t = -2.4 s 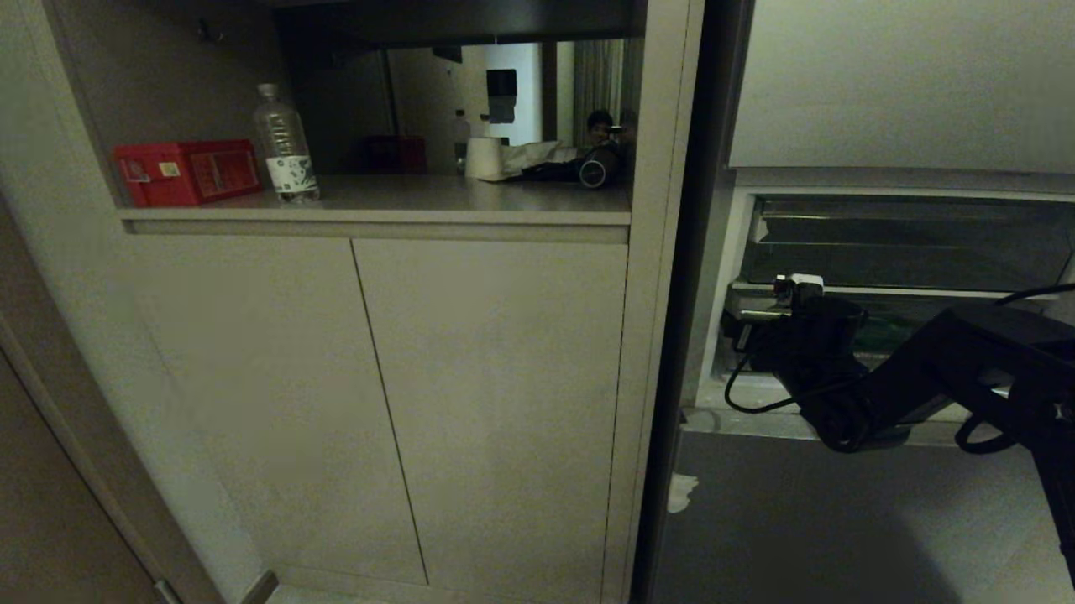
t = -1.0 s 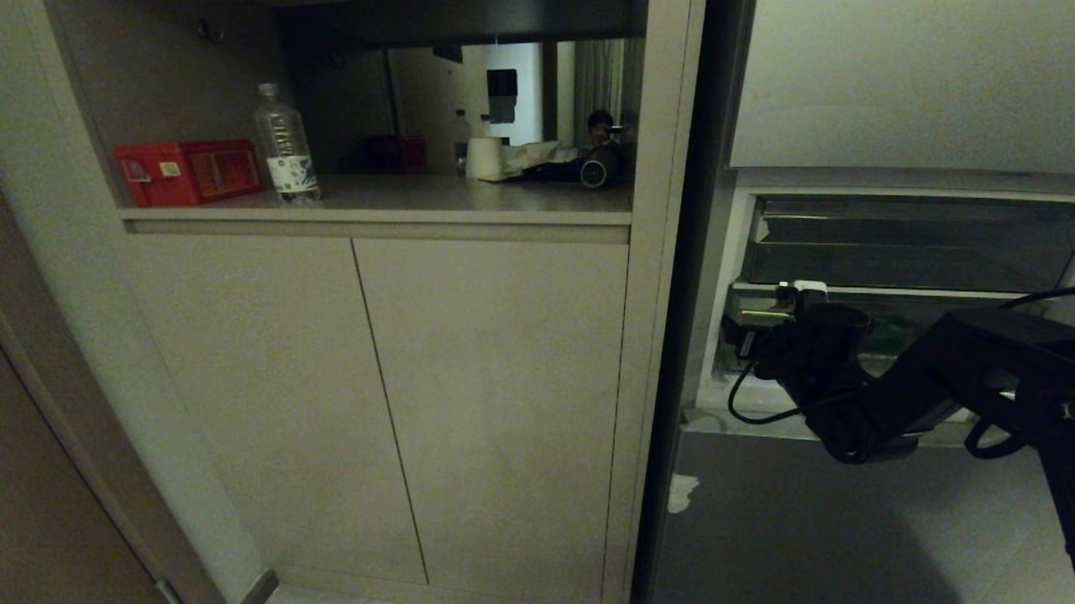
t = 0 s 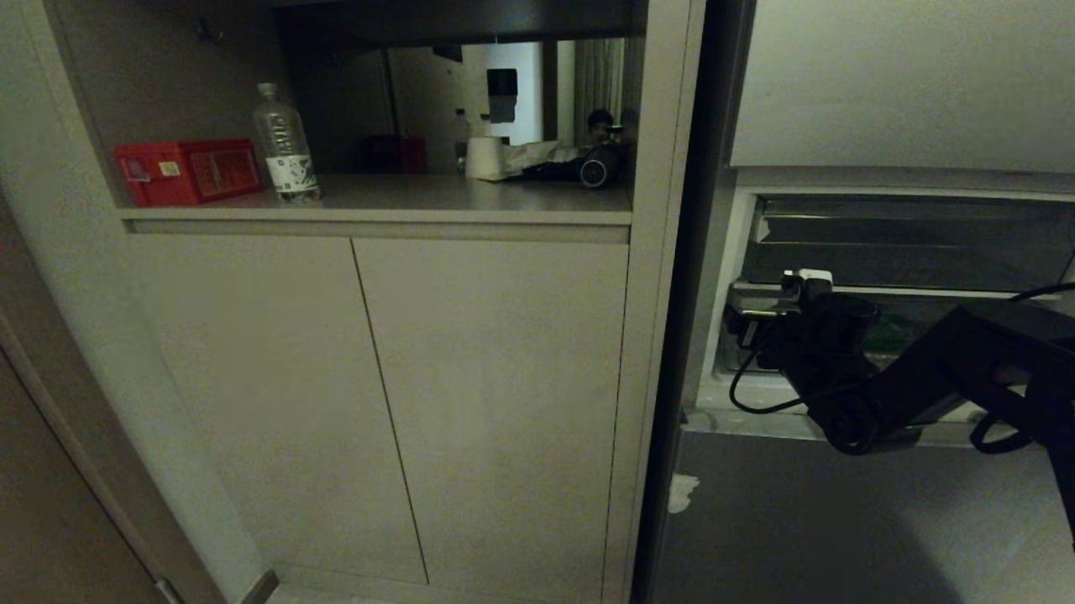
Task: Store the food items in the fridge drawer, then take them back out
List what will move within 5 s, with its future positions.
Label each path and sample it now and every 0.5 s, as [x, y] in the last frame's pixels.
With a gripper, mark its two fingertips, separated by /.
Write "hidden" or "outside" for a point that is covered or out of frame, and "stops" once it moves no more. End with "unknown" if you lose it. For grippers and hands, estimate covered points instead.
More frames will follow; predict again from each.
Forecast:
green bell pepper: [890, 337] [890, 337] [890, 337] [890, 337] [890, 337] [890, 337] [894, 340] [905, 349] [914, 356] hidden [914, 356]
robot's right gripper: [728, 300]/[789, 306] [727, 300]/[789, 307] [722, 307]/[783, 313] [721, 304]/[781, 310] [732, 307]/[766, 311] [727, 312]/[729, 312] [735, 316]/[737, 317] [751, 327]/[754, 327] [758, 345]/[781, 347] [766, 373]/[821, 376] [820, 303]/[833, 305]

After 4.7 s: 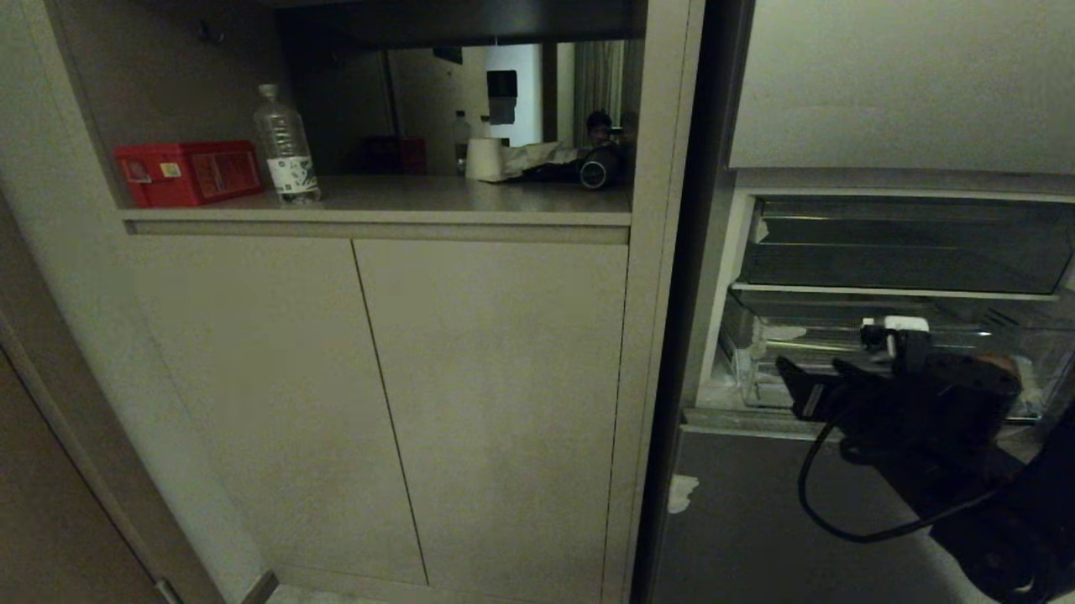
clear plastic fridge drawer: [887, 351] [887, 351] [887, 351] [887, 351] [889, 353] [901, 366] [915, 385] [923, 396] [925, 401] stops
green bell pepper: hidden [914, 356] [914, 356] [914, 356] [916, 358] [938, 375] [966, 397] [986, 410] [995, 417] [1003, 422] [1008, 424]
round orange-brown food item: [986, 374] hidden [986, 374] [986, 374] [989, 376] [1016, 395] [1054, 423] [1069, 438] [1072, 444] stops
robot's right gripper: [780, 352]/[833, 356] [833, 283]/[834, 283] [837, 277]/[838, 277] [824, 298]/[825, 298] [841, 311]/[843, 311] [878, 334]/[879, 334] [898, 368]/[900, 368] [920, 373]/[922, 373] [926, 372]/[927, 372] [948, 388]/[950, 388] [958, 380]/[960, 380]

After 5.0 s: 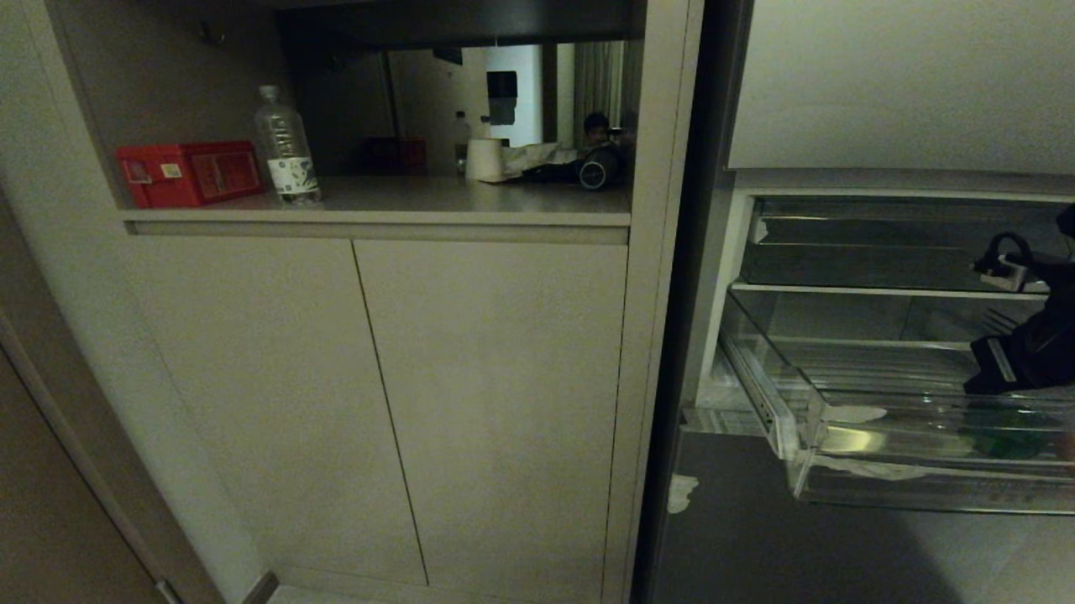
clear plastic fridge drawer: [927, 408] [927, 408] [927, 408] [927, 408] [926, 411] [922, 427] [914, 460] [910, 478] [907, 486] stops
green bell pepper: [1008, 424] [1008, 424] [1008, 424] [1008, 424] [1004, 429] [991, 445] [969, 483] [955, 503] [949, 511] stops
round orange-brown food item: [1073, 450] [1073, 450] [1073, 450] [1073, 450] [1073, 455] [1069, 476] [1050, 517] [1036, 536] [1029, 546] stops
robot's right gripper: [958, 380]/[960, 380] [1025, 337]/[1027, 337] outside outside outside outside outside outside outside [1073, 598]/outside [1025, 447]/[1027, 447]

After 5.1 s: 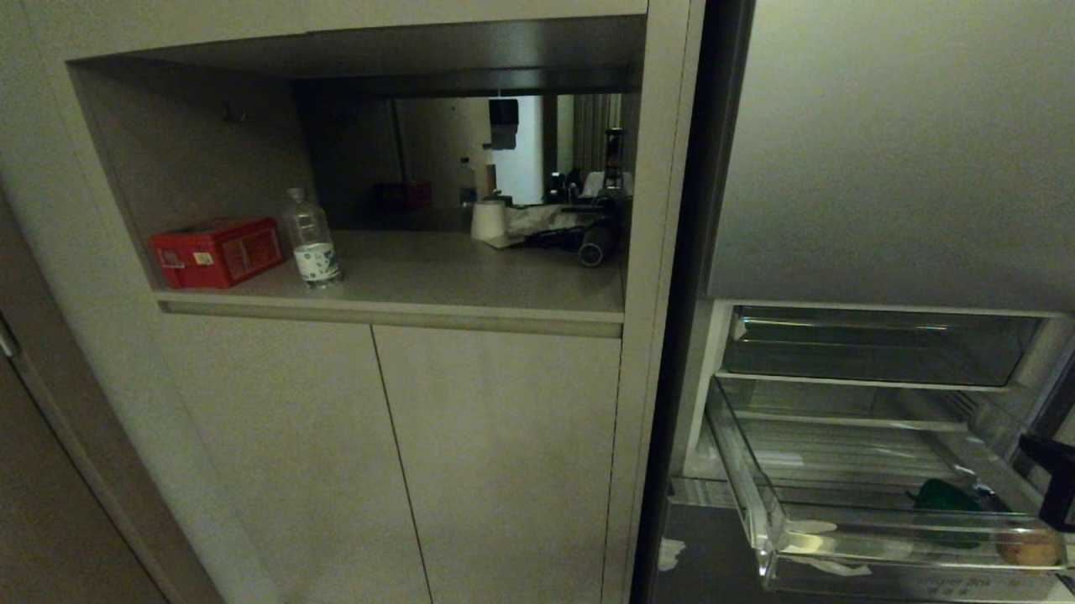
robot's right gripper: [1021, 430]/[1023, 431] [1000, 417]/[1002, 418] [983, 422]/[986, 422] [967, 421]/[970, 421] [940, 386]/[942, 386] [917, 403]/[919, 403] [922, 425]/[924, 425] [896, 429]/[934, 431] [886, 447]/[946, 448] [891, 454]/[958, 454] [886, 470]/[955, 471]

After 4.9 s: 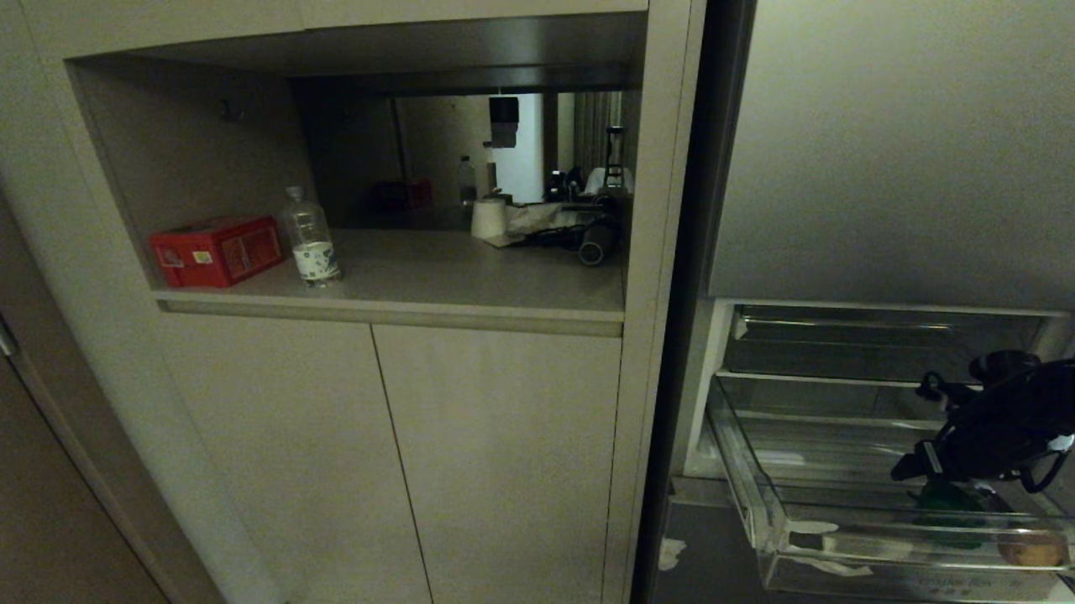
green bell pepper: [949, 512] [949, 512] [950, 512] [951, 513] [955, 515] [957, 510] [950, 490] [955, 461] [990, 427] [1060, 411] hidden
robot's right gripper: [886, 467]/[954, 469] [887, 480]/[956, 481] [883, 487]/[951, 488] [883, 493]/[952, 494] [887, 496]/[953, 498] [901, 498]/[946, 499] [901, 481]/[945, 483] [898, 439]/[943, 442] [929, 397]/[978, 400] [1003, 379]/[1065, 384] outside

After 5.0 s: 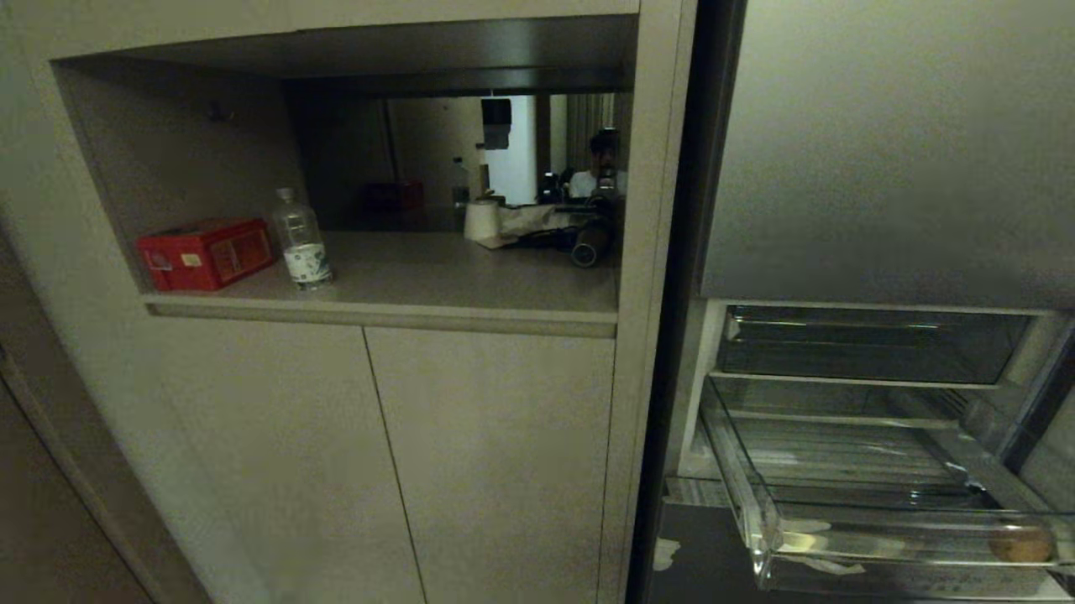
clear plastic fridge drawer: [899, 485] [732, 446] [590, 431] [537, 432] [507, 435] stops
round orange-brown food item: [1018, 542] [837, 466] [694, 429] [642, 419] [613, 414] stops
robot's right gripper: outside outside outside [1061, 263]/outside outside outside outside outside outside [1038, 394]/outside outside

